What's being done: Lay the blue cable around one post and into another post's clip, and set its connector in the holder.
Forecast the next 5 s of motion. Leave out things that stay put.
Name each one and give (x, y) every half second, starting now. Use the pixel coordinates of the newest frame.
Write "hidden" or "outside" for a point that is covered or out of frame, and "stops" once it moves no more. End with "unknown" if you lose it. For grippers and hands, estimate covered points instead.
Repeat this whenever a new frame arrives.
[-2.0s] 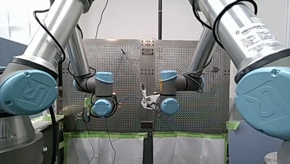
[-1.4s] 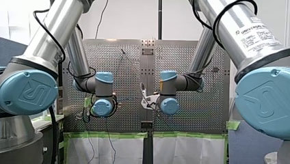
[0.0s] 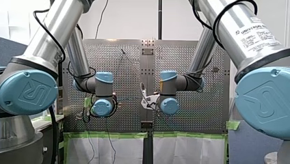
robot's left gripper: (114, 100) (114, 100) (114, 100) (114, 100) (114, 100) (114, 100) (114, 100) (114, 100) (114, 100) (111, 105) (109, 105)
robot's right gripper: (157, 97) (157, 97) (157, 97) (157, 97) (157, 97) (157, 97) (157, 97) (157, 97) (157, 98) (158, 115) (159, 116)

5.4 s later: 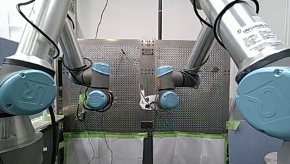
blue cable: (103, 129) (108, 124) (113, 116) (112, 111) (109, 107) (105, 104) (103, 102) (108, 103) (109, 103) (111, 104) (112, 104)
robot's left gripper: (110, 98) (111, 84) (113, 66) (110, 49) (108, 41) (106, 40) (103, 42) (109, 46) (112, 47) (112, 49) (115, 61)
robot's right gripper: (155, 103) (156, 85) (157, 63) (158, 41) (156, 35) (154, 36) (154, 32) (153, 35) (155, 39) (158, 51) (162, 59)

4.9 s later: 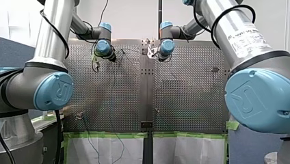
blue cable: (112, 104) (110, 101) (114, 97) (117, 93) (119, 89) (126, 89) (129, 89) (131, 88) (133, 90) (134, 92) (134, 94)
robot's left gripper: (114, 59) (115, 65) (115, 65) (116, 65) (115, 62) (116, 62) stops
robot's right gripper: (161, 58) (170, 64) (176, 72) (178, 91) (181, 111) (190, 130) (195, 148) (197, 153) (202, 163) outside outside

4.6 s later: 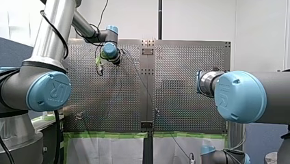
robot's left gripper: (118, 62) (118, 62) (117, 62) (117, 62) (118, 62) (118, 62) (117, 62) (117, 63) (114, 64) (110, 62) (111, 46)
robot's right gripper: outside outside outside (201, 159) (202, 149) (196, 130) (194, 118) (193, 105) stops

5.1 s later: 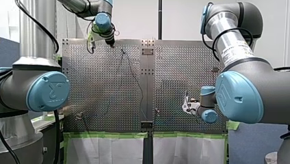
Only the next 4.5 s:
robot's left gripper: (112, 42) (113, 32) (115, 42) (113, 43) (113, 43) (113, 43) (113, 43) (115, 43) (122, 49) (127, 67)

